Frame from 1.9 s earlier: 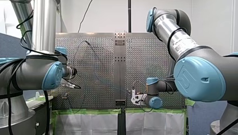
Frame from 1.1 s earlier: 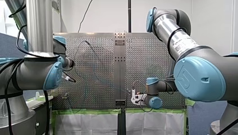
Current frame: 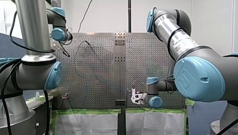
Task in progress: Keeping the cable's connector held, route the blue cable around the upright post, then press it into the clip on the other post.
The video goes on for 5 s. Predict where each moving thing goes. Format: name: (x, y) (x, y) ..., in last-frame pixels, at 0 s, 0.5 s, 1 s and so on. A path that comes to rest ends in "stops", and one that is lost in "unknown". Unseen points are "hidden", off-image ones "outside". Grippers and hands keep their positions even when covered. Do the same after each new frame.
robot's left gripper: (70, 35) (78, 31) (83, 27) (86, 25) (85, 21) (87, 31) (85, 38) (86, 38) (86, 37) (84, 38) (82, 38)

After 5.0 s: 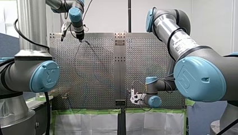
robot's left gripper: (82, 38) (87, 37) (94, 38) (101, 42) (98, 45) (98, 49) (95, 51) (94, 52) (95, 54) (95, 57) (94, 59)

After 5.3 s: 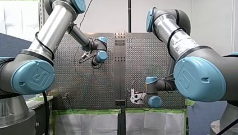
robot's left gripper: (96, 63) (97, 68) (98, 73) (98, 77) (100, 78) (101, 86) (104, 89) (107, 90) (108, 90) (107, 91) (108, 95)

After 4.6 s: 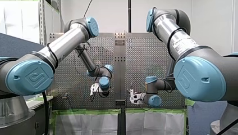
blue cable: (92, 80) (92, 81) (95, 100) (98, 116) (100, 122) (101, 119) stops
robot's left gripper: (107, 93) (108, 95) (111, 97) (114, 98) (115, 102) (118, 103) (125, 103) (127, 104) (127, 105) (125, 106) (123, 106)
robot's right gripper: (137, 96) (139, 98) (143, 99) (142, 99) (142, 98) (141, 97) (139, 96) (138, 96) (137, 96) stops

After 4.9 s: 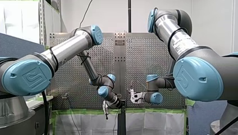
blue cable: (101, 119) (101, 118) (100, 117) (101, 116) (101, 114) (102, 114) (102, 113) (103, 112) stops
robot's left gripper: (123, 106) (123, 106) (122, 102) (122, 96) (123, 94) (124, 95) (124, 96) (125, 92) (124, 91) (124, 93) (124, 91)
robot's right gripper: (136, 96) (137, 96) (138, 96) (141, 100) (143, 97) (146, 95) (147, 94) (148, 93) (148, 92) (149, 95) (150, 93)

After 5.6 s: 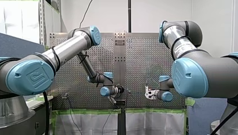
robot's left gripper: (124, 89) (121, 92) (122, 95) (125, 95) (125, 95) (127, 96) (129, 89) (128, 94) (127, 93) (127, 93) (125, 92)

